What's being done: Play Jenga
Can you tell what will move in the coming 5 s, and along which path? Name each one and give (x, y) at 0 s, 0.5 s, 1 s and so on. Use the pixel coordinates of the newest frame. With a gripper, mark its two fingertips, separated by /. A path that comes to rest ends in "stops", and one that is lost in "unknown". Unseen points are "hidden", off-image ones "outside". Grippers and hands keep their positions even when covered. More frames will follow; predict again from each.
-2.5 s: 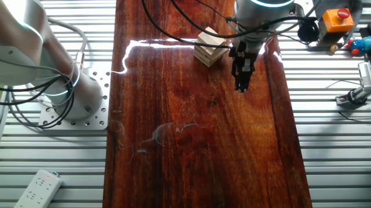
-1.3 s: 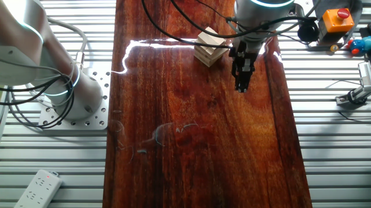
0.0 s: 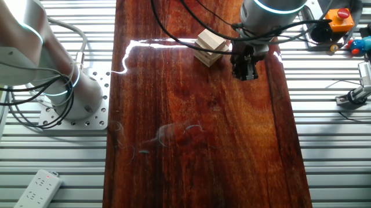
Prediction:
gripper: (235, 74)/(236, 77) (236, 75)/(236, 75) (236, 75)/(236, 75) (235, 75)/(235, 75) (236, 76)/(236, 76) (240, 79)/(240, 79) (246, 79)/(246, 79) (248, 80)/(248, 80) (248, 81)/(248, 81) (250, 79)/(250, 79) (248, 78)/(248, 78)

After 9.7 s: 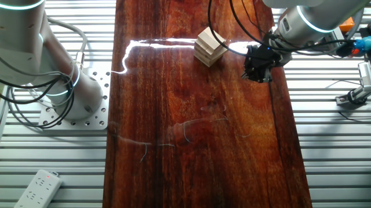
gripper: (244, 77)/(244, 77) (244, 77)/(244, 77) (244, 77)/(244, 77) (243, 74)/(243, 74) (242, 65)/(242, 65) (242, 55)/(242, 55) (243, 48)/(244, 52) (244, 42)/(245, 53) (243, 42)/(245, 52) (241, 41)/(243, 52) (239, 42)/(241, 52)

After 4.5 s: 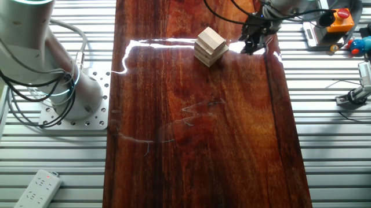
gripper: (241, 41)/(243, 51) (238, 43)/(239, 53) (234, 44)/(235, 54) (232, 44)/(233, 54) (230, 45)/(231, 55) (229, 45)/(230, 55) (229, 47)/(231, 57) (230, 49)/(232, 59) (230, 51)/(232, 61) (230, 52)/(232, 63) (231, 54)/(233, 65)

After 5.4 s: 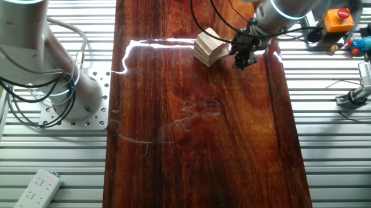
gripper: (231, 56)/(234, 66) (233, 57)/(236, 68) (238, 55)/(240, 66) (237, 53)/(239, 63) (234, 54)/(236, 65) (231, 57)/(233, 67) (230, 62)/(232, 72) (231, 63)/(234, 73) (236, 59)/(238, 69) (235, 55)/(238, 66) (235, 53)/(237, 63)

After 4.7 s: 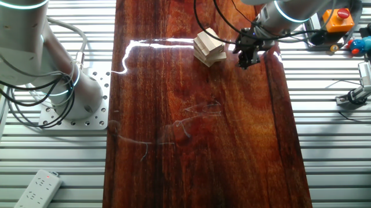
gripper: (235, 54)/(237, 64) (234, 53)/(236, 63) (231, 54)/(233, 65) (230, 56)/(232, 66) (228, 60)/(231, 71) (228, 62)/(230, 73) (228, 63)/(230, 74) (233, 64)/(237, 74) (243, 60)/(246, 71) (247, 57)/(250, 67) (246, 60)/(247, 61)

